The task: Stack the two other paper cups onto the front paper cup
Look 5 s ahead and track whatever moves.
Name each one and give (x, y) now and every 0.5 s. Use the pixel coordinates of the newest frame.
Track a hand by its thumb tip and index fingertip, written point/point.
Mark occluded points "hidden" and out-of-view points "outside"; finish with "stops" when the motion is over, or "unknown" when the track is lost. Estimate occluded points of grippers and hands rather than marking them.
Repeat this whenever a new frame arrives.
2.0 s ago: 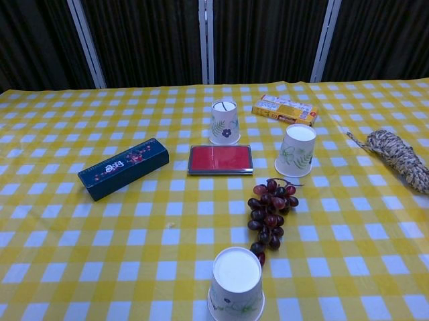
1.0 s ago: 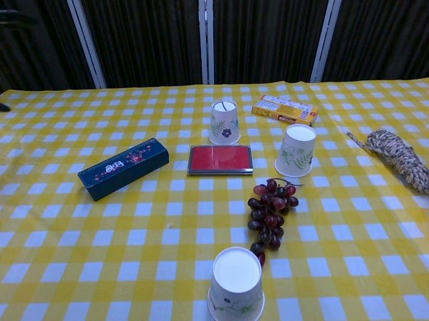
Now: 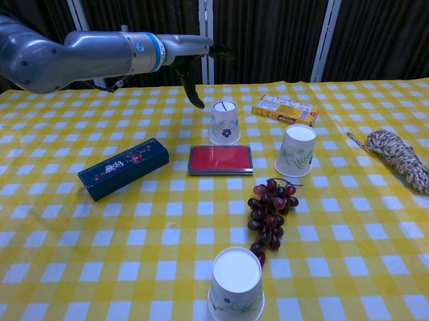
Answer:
paper cup with blue flower and black marking: (225, 122) (223, 121) (218, 118) (219, 93) (214, 96) (218, 136) (231, 195) (229, 233) (230, 250) (235, 272) (236, 283)
left robot hand: (202, 107)/(233, 58) (216, 119)/(239, 85) (218, 114)/(230, 101) (216, 88)/(229, 74) (206, 90)/(225, 73) (203, 130)/(236, 110) (211, 192)/(255, 171) (207, 232)/(255, 213) (197, 250)/(265, 226) (169, 239)/(256, 192) (131, 168)/(192, 85)

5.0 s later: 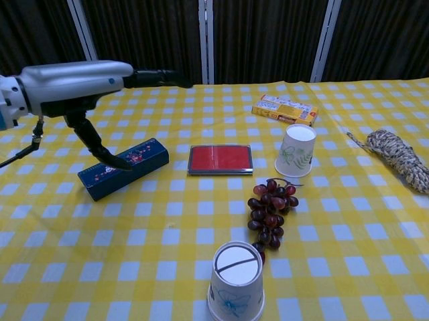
paper cup with green flower: (296, 151) (296, 151) (296, 151) (296, 151) (296, 151) (296, 149) (291, 136) (283, 164) (254, 203) (233, 226) (235, 239)
right robot hand: outside outside (388, 134)/(345, 74) (325, 133)/(290, 91) (306, 148)/(273, 112) (302, 144)/(276, 121) (300, 130)/(270, 108) (302, 159)/(252, 135) (275, 201)/(214, 179) (253, 226)/(187, 203) (255, 240)/(180, 215)

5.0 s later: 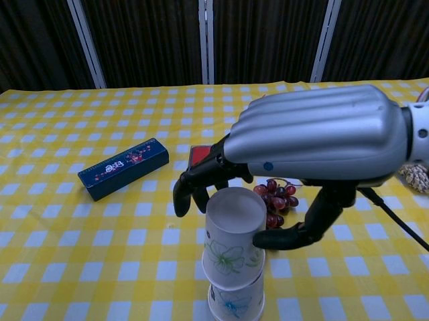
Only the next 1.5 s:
paper cup with green flower: (235, 239) (240, 264) (237, 278) (237, 278)
right robot hand: (255, 240)/(180, 215) (290, 268)/(157, 203) (330, 221)/(217, 150) (389, 138)/(320, 65)

